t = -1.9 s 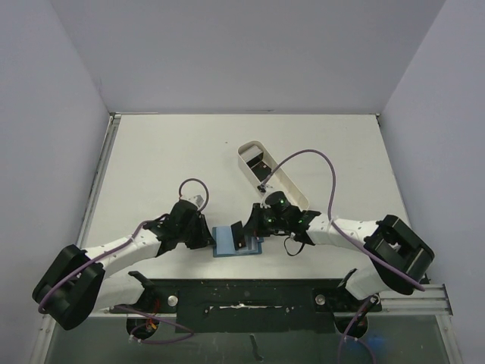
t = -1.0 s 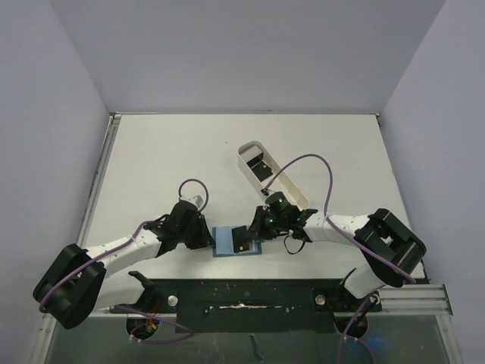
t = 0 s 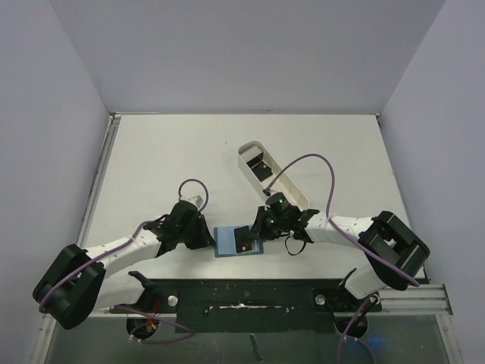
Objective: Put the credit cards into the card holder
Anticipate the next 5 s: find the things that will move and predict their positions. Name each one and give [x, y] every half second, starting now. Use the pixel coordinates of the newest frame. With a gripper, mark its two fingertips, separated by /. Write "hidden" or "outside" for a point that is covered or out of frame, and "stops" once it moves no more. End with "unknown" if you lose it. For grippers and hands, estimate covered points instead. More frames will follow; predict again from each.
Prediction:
black credit card: [243, 240] [243, 240] [243, 240] [244, 240] [244, 240] [244, 240] [243, 240] [239, 239] [234, 239] [229, 240] [229, 239]
robot's right gripper: [249, 237]/[249, 237] [249, 237]/[249, 237] [250, 238]/[250, 238] [251, 237]/[251, 237] [251, 237]/[251, 237] [251, 237]/[251, 237] [249, 238]/[249, 238] [246, 236]/[246, 236] [237, 237]/[240, 237] [234, 239]/[237, 239] [232, 239]/[237, 239]

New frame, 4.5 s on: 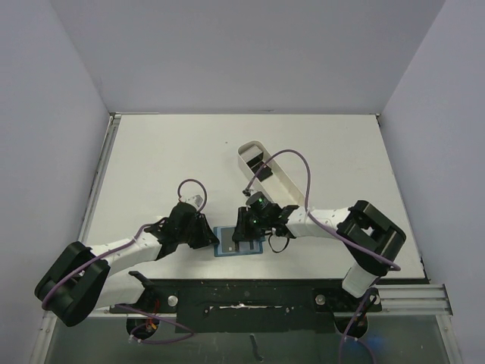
robot's left gripper: [218, 242]/[219, 241] [218, 241]/[220, 240] [215, 232]/[223, 230] [205, 220]/[223, 218] [194, 205]/[214, 207] [189, 204]/[209, 207] [187, 204]/[208, 206] stops
robot's right gripper: [234, 239]/[237, 239] [232, 238]/[237, 238] [240, 224]/[246, 223] [261, 167]/[267, 166] [270, 159]/[277, 161] [257, 156]/[264, 162] [252, 151]/[259, 159] [255, 150]/[257, 153] [255, 151]/[255, 151] [258, 157]/[258, 157] [263, 153]/[263, 153]

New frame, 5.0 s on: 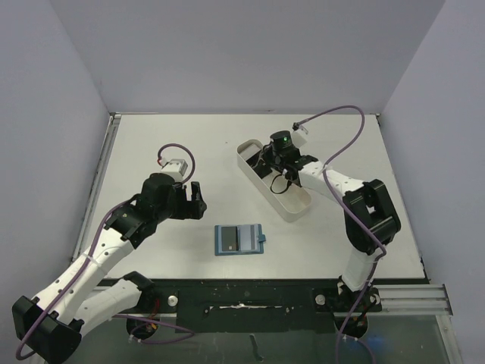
black credit card: [260, 158] [270, 161] [256, 199] [242, 213] [237, 213] [236, 214] [235, 216] [233, 223] [231, 232] stops
robot's left gripper: [184, 204]/[205, 206] [201, 215]/[217, 214] [218, 218]/[227, 214] [228, 215]/[231, 210] [231, 213]/[232, 210] [230, 216]/[232, 211] [229, 215]/[229, 215] [227, 221]/[227, 221] [226, 231]/[226, 231] stops
robot's right gripper: [263, 153]/[263, 153] [274, 158]/[274, 158] [260, 195]/[260, 195] [249, 208]/[249, 208] [244, 209]/[244, 209] [242, 209]/[242, 209] [245, 211]/[245, 211] [252, 218]/[260, 219] [255, 228]/[262, 228] [255, 231]/[259, 231] [257, 232]/[259, 232]

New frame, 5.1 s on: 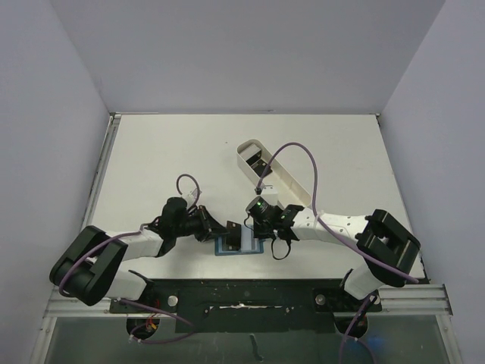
black credit card: [233, 235] [234, 237] [235, 238] [236, 239] [237, 239] [238, 238] [239, 239] [241, 240] [244, 240] [252, 241] [253, 241]
robot's left gripper: [229, 232]/[229, 232] [230, 234]/[230, 234] [231, 237]/[231, 237] [232, 237]/[232, 237] [233, 236]/[233, 236] [234, 236]/[234, 236] [235, 238]/[237, 237] [231, 236]/[237, 233] [237, 238]/[243, 235] [243, 238]/[248, 235] [246, 238]/[251, 235]

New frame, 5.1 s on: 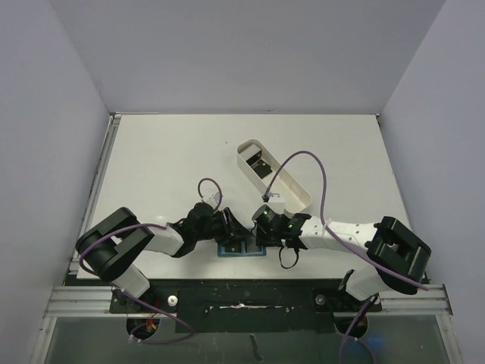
robot's left gripper: [246, 238]/[251, 235] [238, 230]/[246, 226] [219, 233]/[227, 228] [221, 235]/[228, 229] [223, 236]/[229, 230] [224, 237]/[230, 231] [227, 236]/[231, 232] [236, 234]/[240, 230] [232, 230]/[236, 227] [228, 236]/[234, 232] [228, 238]/[234, 234]
robot's right gripper: [258, 240]/[263, 240] [258, 239]/[263, 239] [245, 234]/[247, 234] [239, 237]/[241, 236] [240, 238]/[241, 238] [240, 238]/[241, 238] [239, 238]/[242, 238] [249, 231]/[254, 231] [251, 232]/[253, 232] [244, 237]/[246, 237] [245, 238]/[245, 238]

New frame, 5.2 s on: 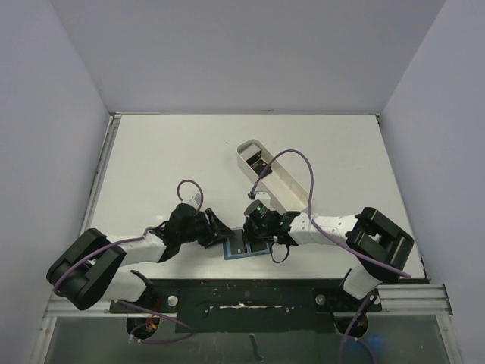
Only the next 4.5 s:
blue card holder: [247, 243] [247, 243] [248, 242] [240, 237] stops
black credit card: [237, 243] [238, 242] [239, 241] [232, 235] [234, 235] [238, 235] [243, 234] stops
black credit card: [258, 240] [258, 240] [259, 239] [250, 235] [247, 235] hidden hidden hidden hidden hidden
robot's left gripper: [228, 238]/[234, 234] [232, 236]/[235, 233] [233, 235]/[233, 235] [227, 228]/[227, 228] [225, 229]/[228, 228] [246, 230]/[251, 227] [229, 220]/[242, 217] [216, 219]/[229, 217] [215, 231]/[227, 228] [218, 235]/[228, 232]
robot's right gripper: [245, 238]/[245, 238] [244, 238]/[245, 238] [244, 235]/[248, 235] [251, 229]/[257, 229] [254, 227]/[262, 227] [264, 218]/[273, 218] [272, 190]/[281, 192] [261, 169]/[270, 171] [256, 168]/[263, 171] [250, 178]/[257, 179]

